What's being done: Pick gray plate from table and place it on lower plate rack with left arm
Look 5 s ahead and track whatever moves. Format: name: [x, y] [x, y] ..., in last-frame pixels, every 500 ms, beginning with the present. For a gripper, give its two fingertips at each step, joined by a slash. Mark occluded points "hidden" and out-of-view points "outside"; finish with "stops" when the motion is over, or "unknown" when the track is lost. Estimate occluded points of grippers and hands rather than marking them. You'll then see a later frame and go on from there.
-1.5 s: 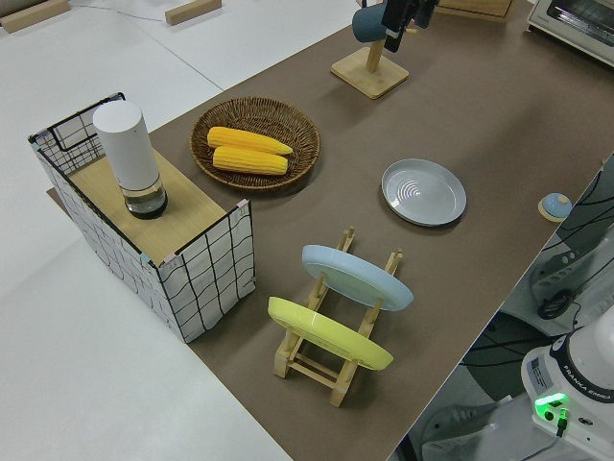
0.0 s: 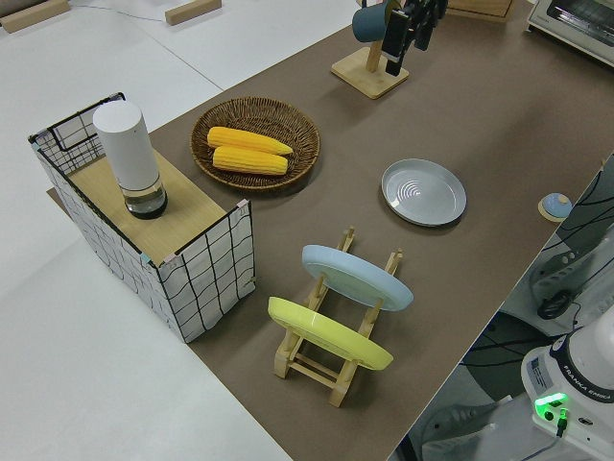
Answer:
gray plate: [424, 192] [424, 192] [424, 192] [424, 192] [423, 193] [422, 194] [422, 193] [421, 192] [422, 182] [423, 159] [420, 158]
robot gripper: [392, 74]/[421, 48] [396, 125]/[420, 100] [400, 176]/[420, 152] [402, 211]/[417, 191] [401, 216]/[412, 201] [400, 221]/[406, 211] [401, 221]/[404, 214] [402, 219]/[405, 212] [405, 204]/[407, 198] [409, 173]/[410, 168] [406, 166]/[408, 161]

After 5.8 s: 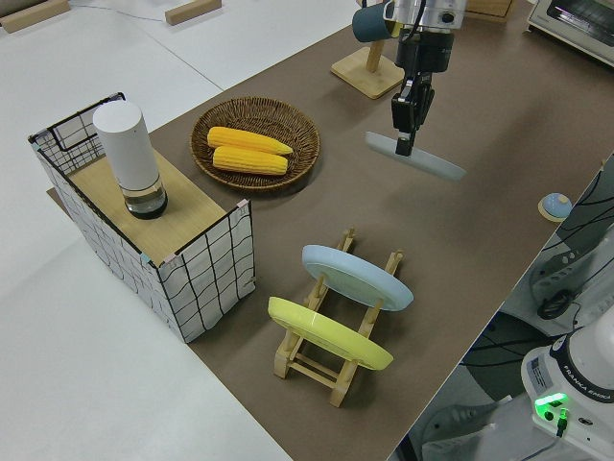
gray plate: [415, 157] [400, 168] [391, 183] [386, 201] [380, 214] [375, 224] [375, 230] [377, 233] stops
robot gripper: [403, 155]/[405, 150] [389, 153]/[392, 149] [385, 163]/[387, 159] [385, 179]/[387, 175] [383, 193]/[385, 189] [382, 206]/[383, 202] [380, 210]/[382, 206] [378, 209]/[381, 205] [379, 199]/[384, 198] [384, 164]/[397, 171] [391, 133]/[409, 130]

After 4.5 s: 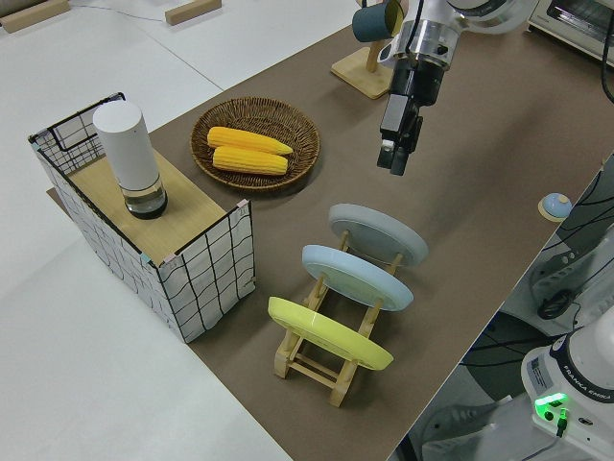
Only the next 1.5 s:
robot gripper: [384, 166]/[396, 174] [391, 135]/[409, 133] [397, 105]/[421, 92] [404, 76]/[433, 54]

